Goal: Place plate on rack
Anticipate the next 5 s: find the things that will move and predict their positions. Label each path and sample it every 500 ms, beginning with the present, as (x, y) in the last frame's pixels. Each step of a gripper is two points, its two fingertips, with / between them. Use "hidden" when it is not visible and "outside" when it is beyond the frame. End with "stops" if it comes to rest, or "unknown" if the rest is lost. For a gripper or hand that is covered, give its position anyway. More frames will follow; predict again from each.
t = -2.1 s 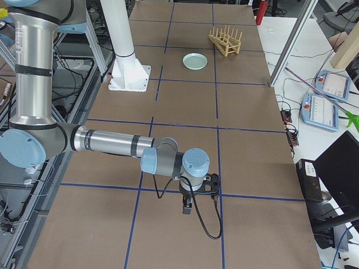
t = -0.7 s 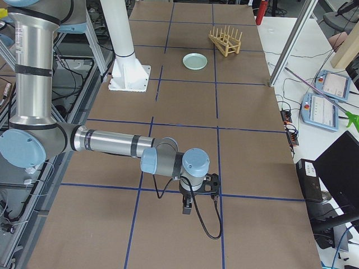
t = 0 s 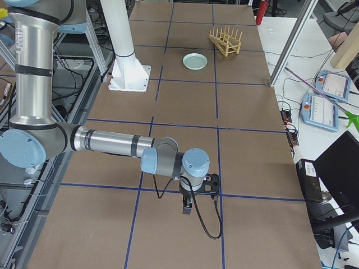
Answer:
pale green plate: (195, 61) (195, 61) (195, 61) (195, 61) (195, 61) (195, 61) (197, 60) (198, 60) (205, 54) (219, 37) (232, 23)
robot's left gripper: outside/(207, 3) (207, 14)/(209, 17) (200, 36)/(204, 41) (196, 53)/(199, 61) (198, 62)/(201, 70) (199, 65)/(202, 72) (200, 67)/(202, 72) (201, 69)/(201, 70) (209, 58)/(210, 58) (228, 33)/(228, 33) (237, 13)/(237, 13)

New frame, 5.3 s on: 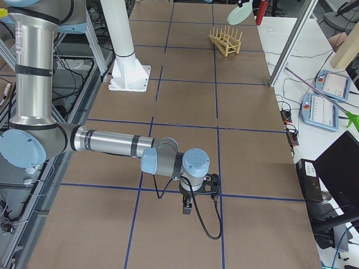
pale green plate: (240, 13) (239, 16) (239, 19) (238, 22) (237, 25) (236, 27) (235, 29) (234, 31) stops
robot's left gripper: (240, 11)/(240, 11) (240, 12)/(240, 12) (238, 16)/(238, 15) (237, 18)/(237, 18) (235, 21)/(235, 21) (234, 24)/(234, 24) (234, 26)/(234, 26) (233, 28)/(233, 28) (233, 29)/(233, 29) (232, 30)/(233, 27) (234, 22)/(235, 17)

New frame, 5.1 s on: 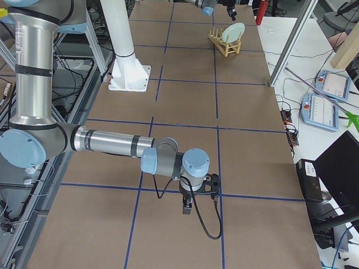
robot's left gripper: (234, 20)/(235, 16) (234, 13)/(235, 13) (228, 3)/(227, 8) outside outside stops

